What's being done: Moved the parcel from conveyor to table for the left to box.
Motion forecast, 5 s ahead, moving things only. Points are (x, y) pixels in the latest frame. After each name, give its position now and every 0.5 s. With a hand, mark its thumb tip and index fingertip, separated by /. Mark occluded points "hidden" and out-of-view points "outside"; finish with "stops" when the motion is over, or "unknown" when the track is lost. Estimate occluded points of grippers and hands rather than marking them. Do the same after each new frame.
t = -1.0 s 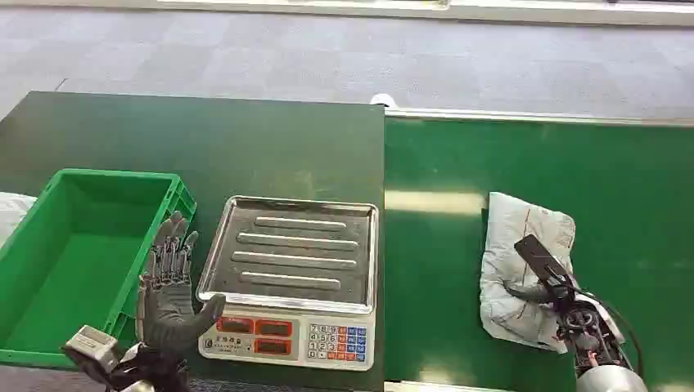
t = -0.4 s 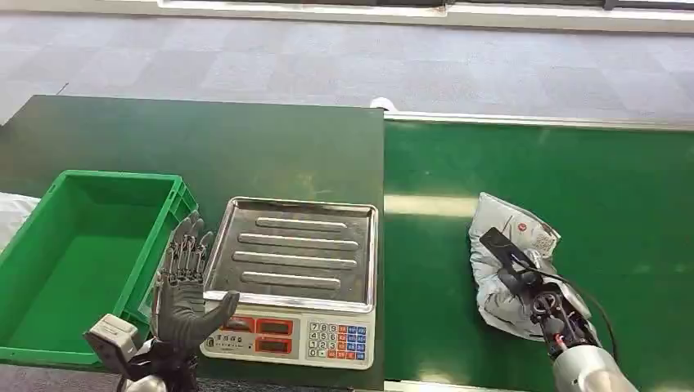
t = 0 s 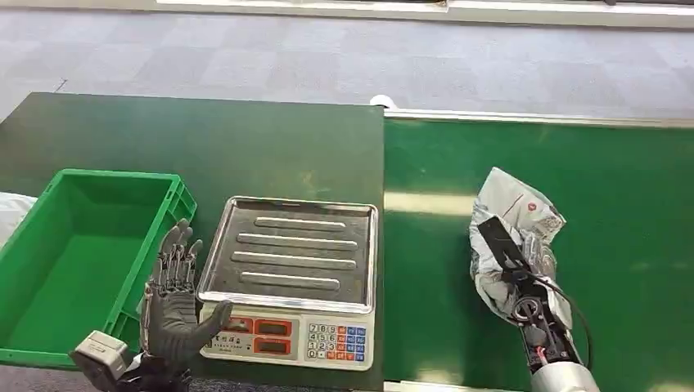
white plastic parcel with red print: (518, 248) (515, 183) (376, 175) (293, 217) (279, 244) (269, 281) (264, 289) (264, 283) (269, 284) (275, 284) (277, 284)
left robot hand: (228, 304)/(185, 221) (230, 302)/(189, 217) (263, 259)/(228, 172) (274, 248)/(240, 161) (254, 234)/(208, 154) (258, 237)/(218, 159) (302, 246)/(275, 169) (328, 247)/(306, 173) (272, 233)/(241, 165) (226, 256)/(212, 204) (236, 254)/(230, 216)
right robot hand: (504, 250)/(515, 228) (509, 195)/(518, 171) (386, 187)/(382, 157) (302, 226)/(293, 196) (271, 236)/(268, 172) (291, 204)/(337, 116) (338, 192)/(414, 105) (378, 193)/(473, 113) (472, 233)/(605, 179) (532, 289)/(678, 254) (528, 290)/(663, 251)

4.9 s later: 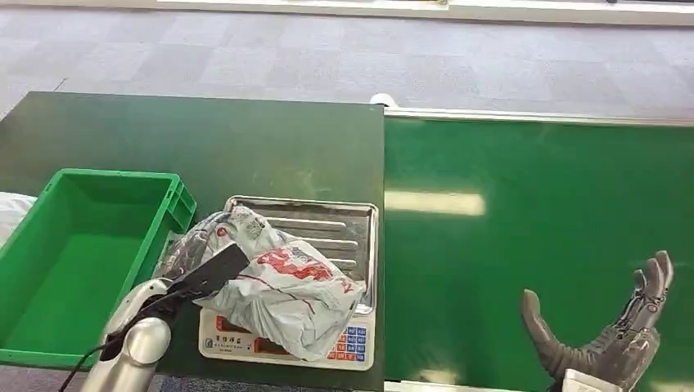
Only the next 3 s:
white plastic parcel with red print: (276, 284) (283, 288) (283, 285) (214, 273) (135, 249) (89, 230) (83, 260)
left robot hand: (235, 254)/(229, 214) (241, 252)/(235, 224) (225, 235)/(234, 212) (125, 224)/(126, 198) (48, 232)/(35, 198) (23, 247)/(5, 204) (31, 274)/(1, 224)
right robot hand: (528, 290)/(664, 251) (527, 289)/(657, 250) (524, 291)/(647, 250) (521, 291)/(639, 253) (520, 290)/(634, 254) (518, 289)/(630, 254) (517, 288)/(626, 254)

